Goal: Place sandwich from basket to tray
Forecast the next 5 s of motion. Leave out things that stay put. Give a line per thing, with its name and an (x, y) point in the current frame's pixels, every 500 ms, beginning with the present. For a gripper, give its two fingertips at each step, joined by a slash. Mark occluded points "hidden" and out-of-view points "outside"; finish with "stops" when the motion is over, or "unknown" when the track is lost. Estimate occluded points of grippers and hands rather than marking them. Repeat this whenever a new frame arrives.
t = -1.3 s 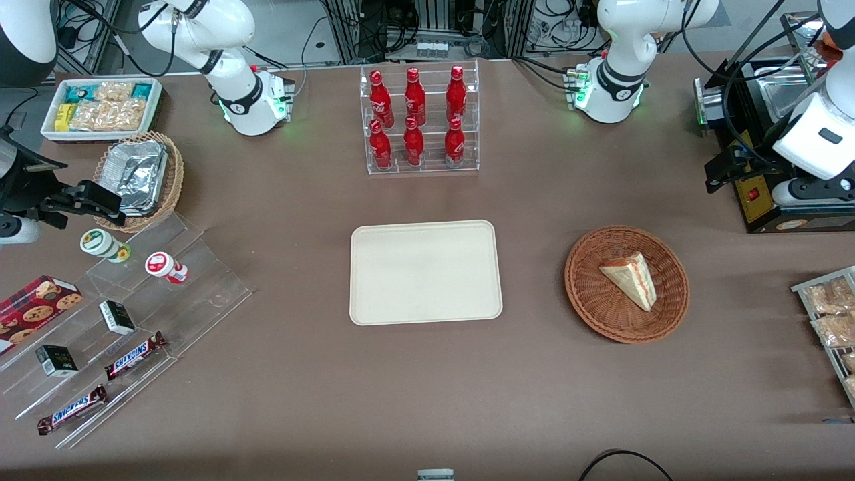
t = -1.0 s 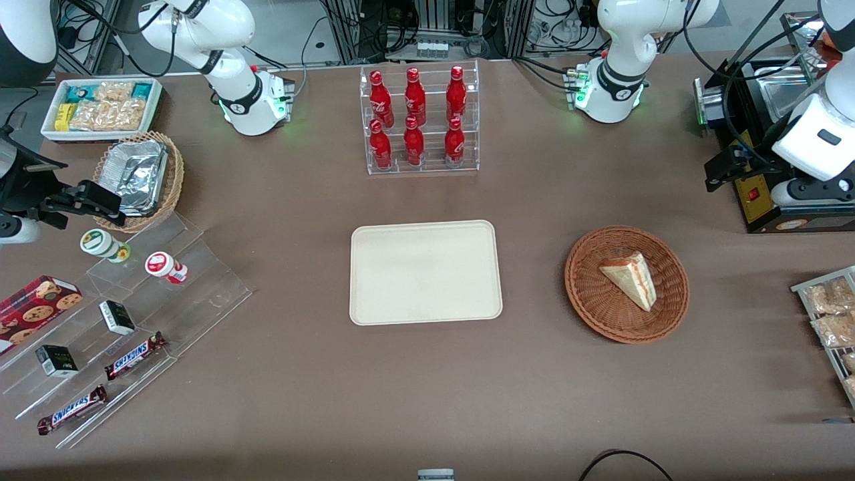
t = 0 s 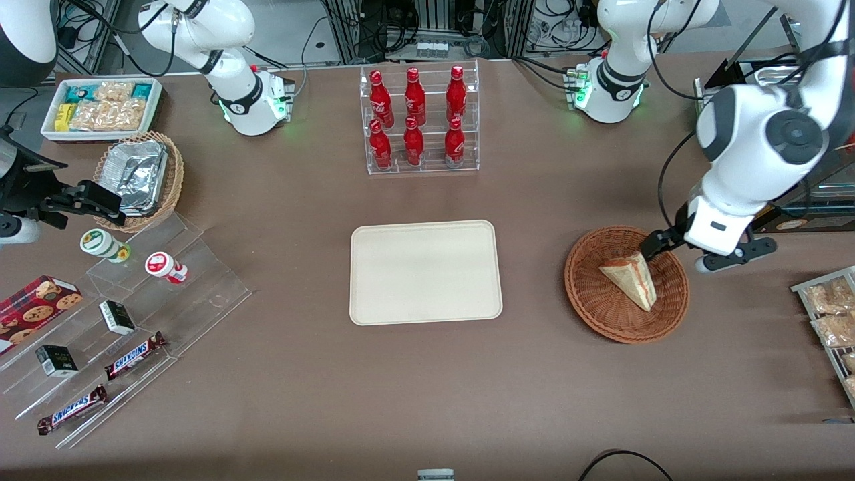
triangular sandwich: (632, 279) (632, 279) (632, 279) (632, 279) (633, 279) (604, 276) (538, 273) (452, 275) (425, 270) stops
gripper: (647, 257)/(687, 245) (631, 266)/(662, 247) (621, 272)/(650, 253) (618, 277)/(646, 259) (623, 277)/(637, 268) (623, 264)/(632, 259) (528, 253)/(535, 251) (442, 252)/(448, 252) (420, 253)/(426, 253) (415, 255)/(433, 256) (412, 257)/(452, 256)

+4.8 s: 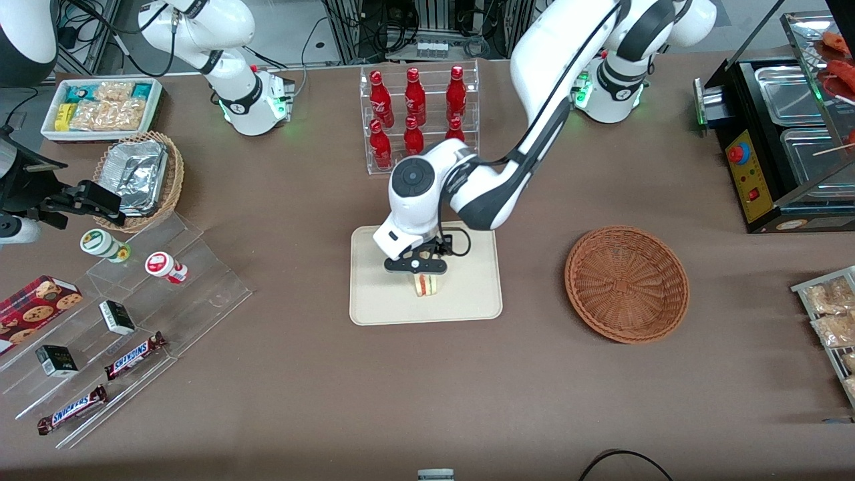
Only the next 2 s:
gripper: (404, 257)/(437, 258) (456, 263)/(501, 255) (585, 247)/(636, 239) (684, 210)/(739, 209) (700, 199)/(756, 200)

